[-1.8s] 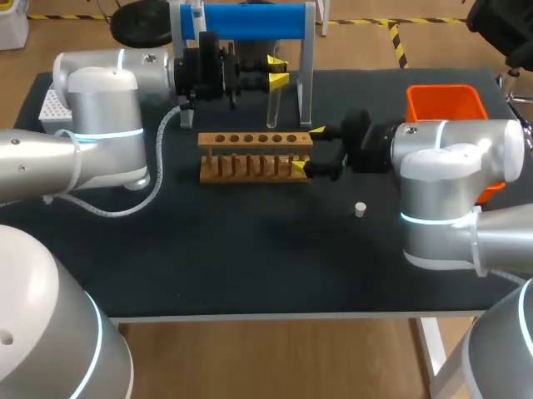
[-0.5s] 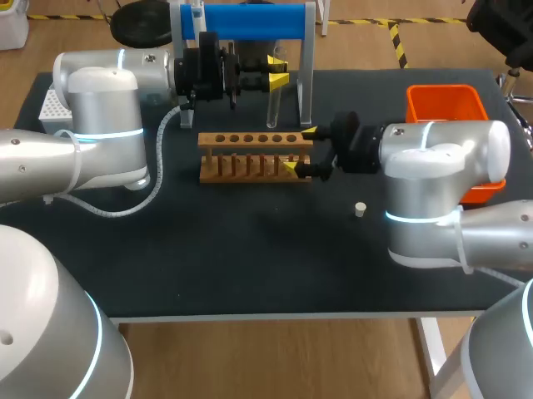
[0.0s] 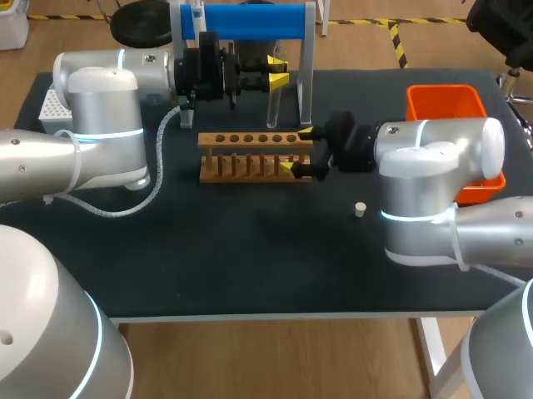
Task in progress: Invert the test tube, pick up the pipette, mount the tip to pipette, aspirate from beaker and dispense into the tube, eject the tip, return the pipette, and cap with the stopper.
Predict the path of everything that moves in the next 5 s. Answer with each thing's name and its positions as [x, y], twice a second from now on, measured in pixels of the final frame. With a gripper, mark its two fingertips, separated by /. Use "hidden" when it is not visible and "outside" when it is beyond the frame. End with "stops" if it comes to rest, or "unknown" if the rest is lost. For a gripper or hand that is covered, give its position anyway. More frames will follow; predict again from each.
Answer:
clear glass test tube: [275, 88] [275, 88] [275, 89] [274, 89] [274, 90] [272, 94] [271, 96] [270, 98] [268, 100] stops
robot's left gripper: [288, 66]/[289, 74] [288, 66]/[289, 74] [288, 66]/[289, 74] [288, 66]/[289, 74] [288, 68]/[289, 75] [285, 71]/[286, 78] [282, 73]/[283, 80] [281, 76]/[282, 83] [279, 79]/[281, 86] stops

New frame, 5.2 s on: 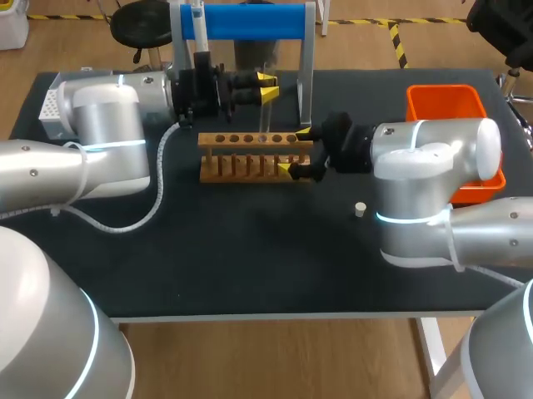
clear glass test tube: [266, 102] [266, 102] [265, 103] [265, 103] [266, 104] [266, 106] [265, 108] [263, 111] [262, 114] [261, 117] [261, 120]
robot's left gripper: [277, 81]/[279, 87] [277, 81]/[278, 88] [275, 83]/[276, 90] [276, 85]/[277, 91] [277, 86]/[278, 93] [276, 89]/[278, 95] [275, 90]/[277, 96] [273, 93]/[275, 99] [271, 94]/[273, 101] [270, 97]/[273, 103] [270, 99]/[272, 105]

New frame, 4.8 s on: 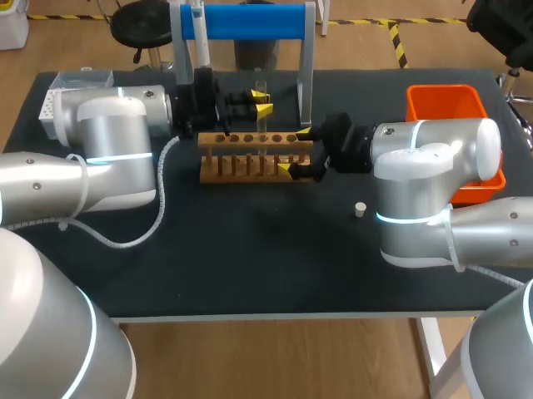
robot's left gripper: [270, 99]/[272, 105] [270, 100]/[272, 107] [269, 102]/[271, 108] [268, 104]/[270, 110] [267, 104]/[269, 110] [271, 103]/[273, 109] [272, 105]/[274, 111] [272, 107]/[273, 113] [268, 99]/[275, 120] [236, 90]/[246, 114] [214, 92]/[226, 118]

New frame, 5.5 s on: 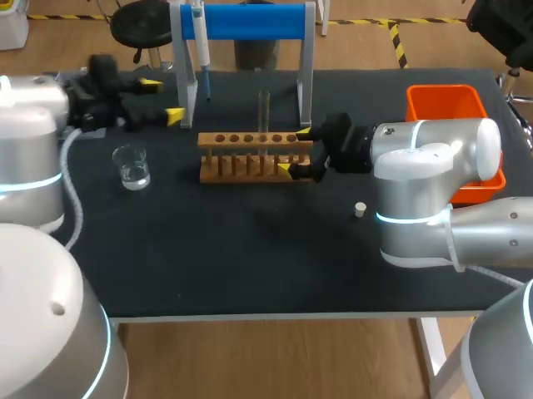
robot's left gripper: [159, 87]/[180, 110] [73, 99]/[105, 110] [58, 93]/[95, 98] [59, 90]/[95, 95] [56, 89]/[91, 93] [58, 90]/[93, 94] [57, 89]/[92, 94] [57, 89]/[92, 94] [62, 87]/[97, 93] [62, 89]/[97, 93] [67, 91]/[93, 94]

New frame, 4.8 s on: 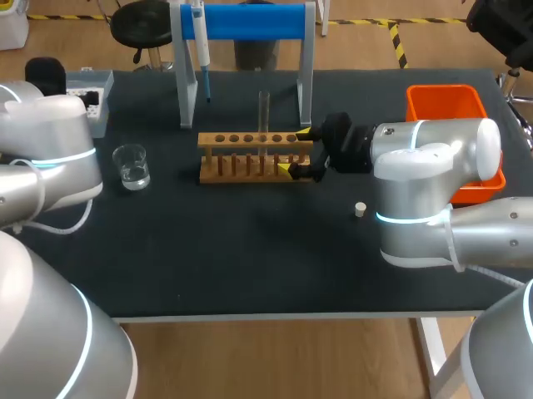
robot's left gripper: [65, 90]/[95, 94] [68, 91]/[92, 94] [69, 89]/[90, 91] [70, 87]/[91, 89] [73, 87]/[92, 89] [73, 88]/[92, 91] [75, 89]/[91, 91] stops

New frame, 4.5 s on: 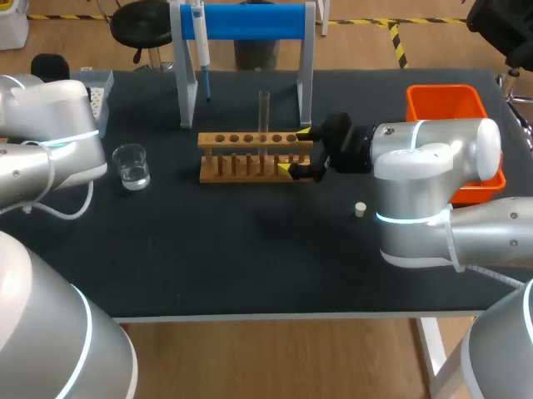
translucent blue pipette tip: hidden hidden hidden hidden hidden hidden hidden hidden [86, 82] [119, 97] [157, 116]
robot's left gripper: [77, 89]/[88, 90] [79, 90]/[86, 91] [82, 89]/[85, 89] [81, 84]/[83, 85] [78, 80]/[81, 80] [76, 75]/[79, 75] [76, 66]/[78, 66] [84, 66]/[86, 67] [82, 65]/[84, 67] [122, 83]/[124, 85] [170, 104]/[171, 106]

